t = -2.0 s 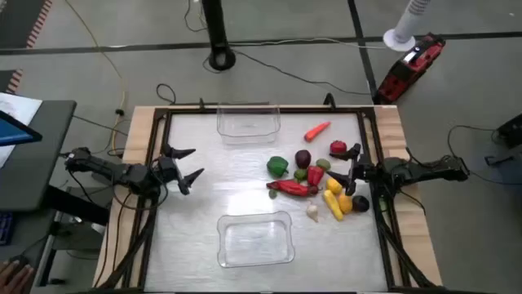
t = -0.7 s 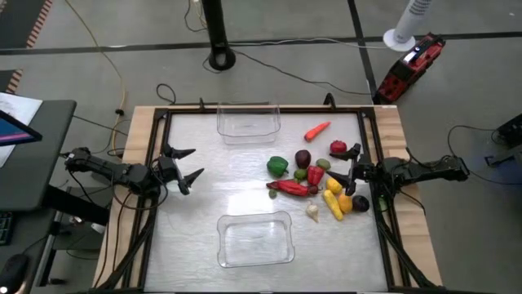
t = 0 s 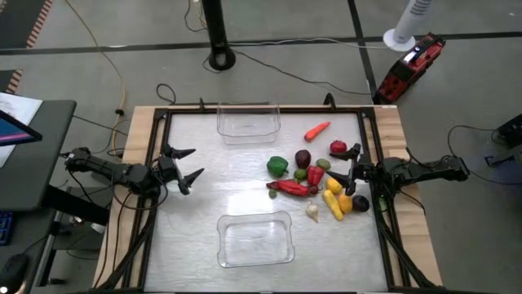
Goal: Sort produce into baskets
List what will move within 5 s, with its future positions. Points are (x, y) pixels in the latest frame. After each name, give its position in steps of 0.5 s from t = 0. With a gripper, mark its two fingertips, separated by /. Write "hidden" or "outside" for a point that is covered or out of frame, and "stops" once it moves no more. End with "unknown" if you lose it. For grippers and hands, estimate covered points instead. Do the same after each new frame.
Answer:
robot's left gripper: (196, 151)/(204, 169) (198, 155)/(203, 170) (202, 165)/(202, 182) (212, 166)/(211, 185) (255, 152)/(256, 170) (283, 153)/(281, 168) (285, 147)/(282, 166) (283, 151)/(280, 170) (285, 154)/(281, 173) (281, 155)/(279, 174) (278, 156)/(277, 169)

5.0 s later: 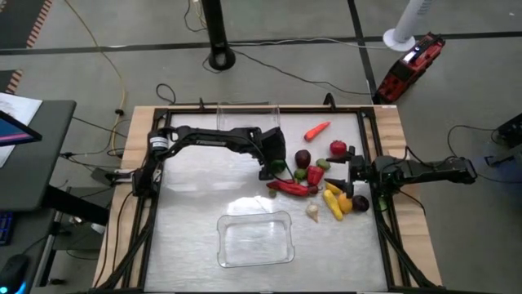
green bell pepper: (277, 164) (270, 127) (263, 120) (258, 119) (259, 118) stops
bright red chili pepper: (292, 188) (292, 188) (292, 188) (292, 188) (292, 188) (292, 188) (293, 187) (294, 186) (284, 161) (273, 135) (265, 115)
robot's left gripper: (278, 156)/(277, 169) (267, 117)/(270, 130) (258, 104)/(264, 121) (287, 150)/(285, 170) (287, 173)/(286, 188) (286, 178)/(283, 191) (285, 179)/(283, 189) (283, 179)/(283, 180) (274, 145)/(274, 148) (254, 125)/(255, 127) (247, 119)/(248, 121)

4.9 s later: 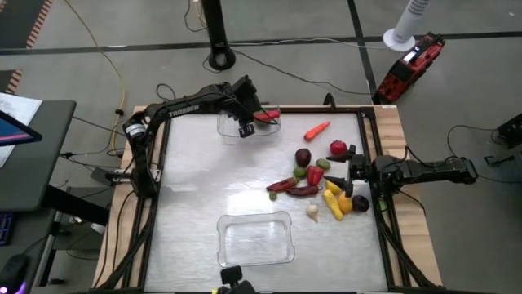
bright red chili pepper: (265, 115) hidden hidden (254, 130) stops
brownish red chili pepper: (282, 185) (282, 185) (282, 185) (282, 185) (282, 185) (283, 185) (283, 182) (283, 168) (284, 153) (267, 143) (251, 133)
robot's left gripper: (252, 119)/(253, 121) (241, 116)/(244, 123) (264, 132)/(265, 146) (285, 154)/(286, 167) (287, 171)/(288, 182) (280, 177)/(281, 188) (278, 178)/(279, 193) (275, 178)/(275, 184) (272, 155)/(273, 159) (246, 115)/(248, 119) (258, 126)/(262, 140)

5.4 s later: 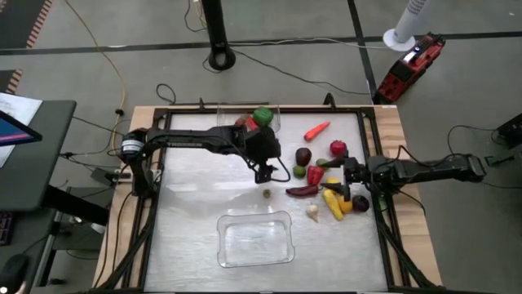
dark red apple: (303, 157) (303, 157) (303, 157) (303, 156) (302, 154) (299, 154) (288, 192) (277, 224) (273, 233) (269, 243) (268, 244)
robot's left gripper: (277, 155)/(277, 168) (284, 167)/(284, 178) (264, 162)/(267, 173) (263, 158)/(267, 174) (249, 157)/(254, 173) (249, 156)/(254, 172) (245, 162)/(249, 180) stops
robot's right gripper: (320, 184)/(321, 165) (312, 191)/(313, 171) (303, 168)/(309, 150) (300, 158)/(307, 142) (297, 161)/(304, 144) (293, 161)/(298, 145) (282, 206)/(276, 187) (280, 233)/(270, 210) (289, 197)/(287, 175) (295, 180)/(297, 161) (297, 178)/(299, 163)

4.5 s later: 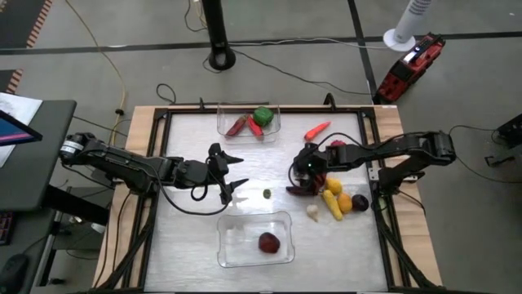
green lime: hidden hidden hidden (282, 217) (279, 228) stops
robot's right gripper: (295, 180)/(297, 161) (297, 178)/(299, 163) (293, 178)/(294, 165) (283, 216)/(278, 203) (283, 227)/(274, 210) (288, 201)/(284, 184) (272, 196)/(268, 181) (269, 201)/(263, 186) (267, 200)/(261, 187) (266, 198)/(261, 186) (271, 191)/(268, 185)

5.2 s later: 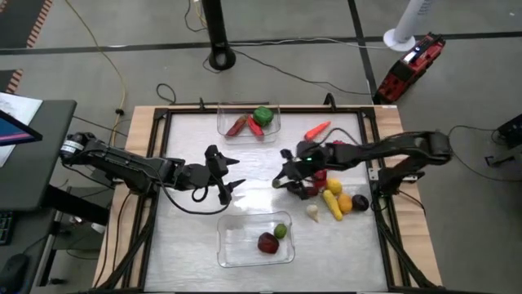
small strawberry: (276, 183) (277, 224) (237, 226) stops
yellow lemon: (334, 185) hidden hidden hidden (334, 185) (334, 185) hidden hidden (290, 207) (286, 223) (283, 240)
robot's right gripper: (277, 189)/(274, 182) (282, 228)/(275, 215) (309, 218)/(302, 201) (325, 208)/(327, 188) (332, 187)/(338, 172) (333, 188)/(340, 174) (333, 186)/(339, 175) (304, 188)/(307, 177) (281, 217)/(279, 204) (277, 236)/(271, 221) (290, 216)/(288, 198)

